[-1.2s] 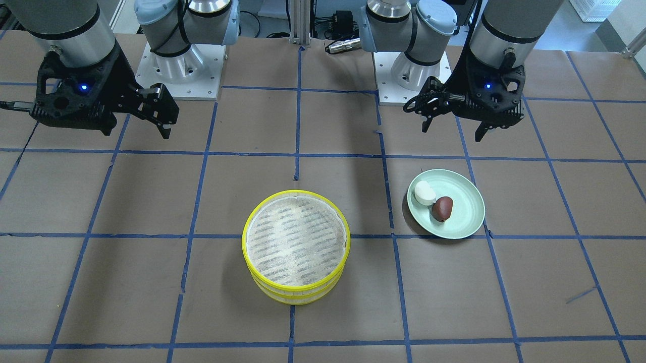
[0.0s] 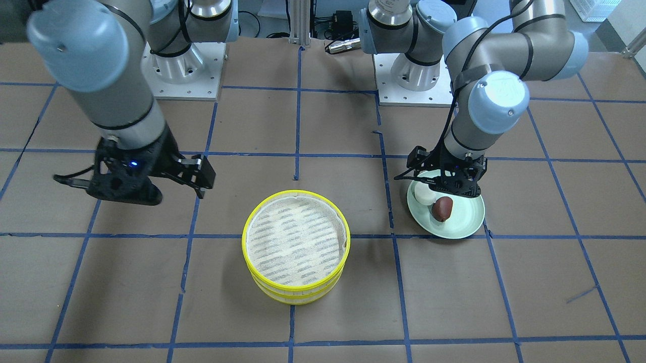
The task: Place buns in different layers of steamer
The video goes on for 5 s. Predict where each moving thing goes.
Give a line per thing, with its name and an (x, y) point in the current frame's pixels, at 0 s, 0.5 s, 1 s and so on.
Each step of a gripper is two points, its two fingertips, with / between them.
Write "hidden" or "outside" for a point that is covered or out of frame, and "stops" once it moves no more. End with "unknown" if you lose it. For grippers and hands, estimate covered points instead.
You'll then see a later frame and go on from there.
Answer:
yellow-rimmed steamer layer: (296, 243) (296, 243) (296, 243) (296, 243) (272, 234) (247, 225) (222, 220) (197, 221) (172, 222) (207, 236) (264, 255)
white bun: (425, 193) hidden hidden hidden hidden hidden (395, 210) (361, 225) (327, 241) hidden hidden
robot's left gripper: (451, 185)/(415, 178) (444, 191)/(410, 185) (439, 194)/(413, 190) (434, 197)/(432, 197) (451, 194)/(449, 194) (440, 189)/(438, 189) (382, 219)/(381, 218) (316, 233)/(314, 233) (339, 239)/(305, 236) (434, 243)/(394, 232) (473, 212)/(438, 201)
robot's right gripper: (220, 212)/(174, 207) (241, 236)/(198, 231) (258, 249)/(217, 243) (262, 247)/(234, 243) (247, 239)/(244, 239) (225, 222)/(221, 221) (142, 215)/(138, 215) (112, 219)/(107, 219) (114, 220)/(110, 220) (151, 227)/(147, 226) (221, 244)/(217, 243)

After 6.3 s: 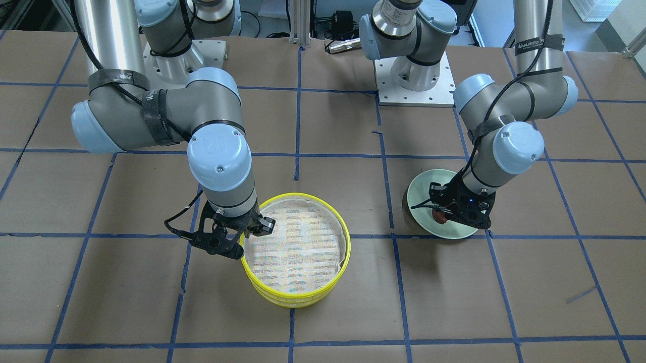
brown bun: (441, 212) (421, 212) (402, 213) (377, 216) (339, 224) (300, 233) (301, 242) (316, 252) (322, 256) stops
robot's left gripper: (450, 210)/(436, 206) (435, 214)/(430, 213) (404, 212)/(399, 211) (380, 212)/(376, 211) (336, 220)/(333, 219) (323, 226)/(295, 223) (346, 228)/(303, 218) (385, 228)/(342, 214) (461, 171)/(415, 161) (472, 146)/(426, 139) (472, 144)/(426, 137)
robot's right gripper: (249, 234)/(245, 233) (248, 232)/(245, 231) (247, 229)/(243, 228) (255, 231)/(228, 224) (200, 205)/(154, 196) (164, 149)/(110, 146) (162, 146)/(107, 144) (162, 144)/(108, 141) (163, 138)/(109, 135) stops

